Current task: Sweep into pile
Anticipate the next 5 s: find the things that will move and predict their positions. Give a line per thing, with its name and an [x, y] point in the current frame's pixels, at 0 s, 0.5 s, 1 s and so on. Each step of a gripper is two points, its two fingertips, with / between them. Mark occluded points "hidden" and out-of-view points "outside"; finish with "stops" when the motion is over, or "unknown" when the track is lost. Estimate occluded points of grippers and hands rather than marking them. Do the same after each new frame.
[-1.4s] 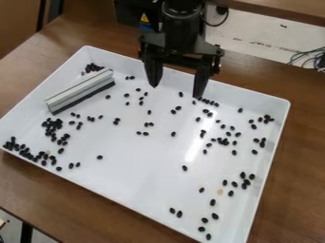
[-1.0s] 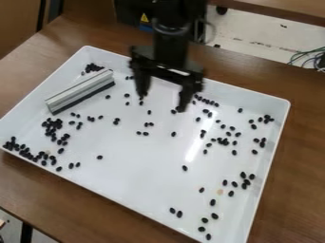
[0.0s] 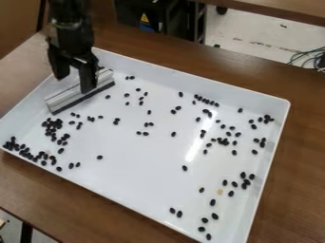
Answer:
silver bar sweeper: [80, 91] [78, 90] [77, 88] [85, 84] [144, 115] [218, 156] [264, 180] [252, 176] [238, 168] [222, 156] [206, 142]
black robot gripper: [60, 80]/[87, 93] [61, 83]/[83, 96] [61, 86]/[80, 98] [71, 87]/[87, 98] [130, 122]/[149, 131] [202, 165]/[225, 175] [245, 192]/[273, 200] [235, 186]/[262, 195] [222, 179]/[248, 187] [208, 167]/[232, 175] [192, 153]/[215, 161]

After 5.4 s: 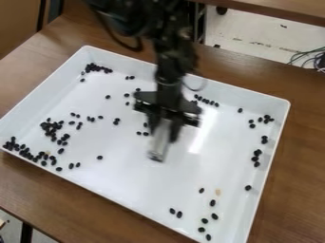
silver bar sweeper: [166, 125] [97, 111] [56, 102] [104, 110] [164, 151] [206, 168] [232, 152] [238, 131] [178, 110] [111, 92] [114, 102]
black beans: [121, 130] [106, 127] [96, 125] [96, 125] [96, 125] [96, 125] [96, 124] [95, 123] [87, 121] [74, 118] [71, 118]
black robot gripper: [153, 135]/[173, 143] [84, 119]/[102, 126] [42, 108]/[59, 116] [89, 114]/[106, 125] [149, 153]/[164, 166] [190, 168]/[204, 183] [215, 153]/[229, 168] [222, 138]/[240, 149] [165, 118]/[183, 126] [100, 101]/[119, 106] [103, 111]/[123, 117]

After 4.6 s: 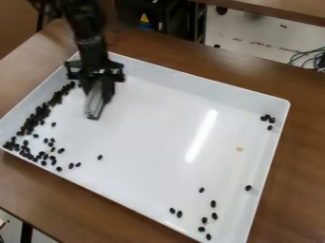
silver bar sweeper: [98, 89] [118, 106] [138, 122] [177, 155] [229, 200] [169, 179] [106, 152] [58, 133] [57, 131] [90, 128] [125, 125]
black beans: [72, 118] [71, 118] [70, 118] [70, 118] [70, 118] [67, 116] [63, 115] [58, 114] stops
black robot gripper: [88, 98]/[107, 103] [107, 115]/[127, 120] [125, 132]/[146, 137] [163, 165]/[187, 171] [213, 209]/[240, 216] [154, 188]/[178, 196] [91, 160]/[112, 168] [45, 139]/[63, 149] [44, 135]/[60, 146] [76, 132]/[93, 142] [110, 130]/[127, 140]

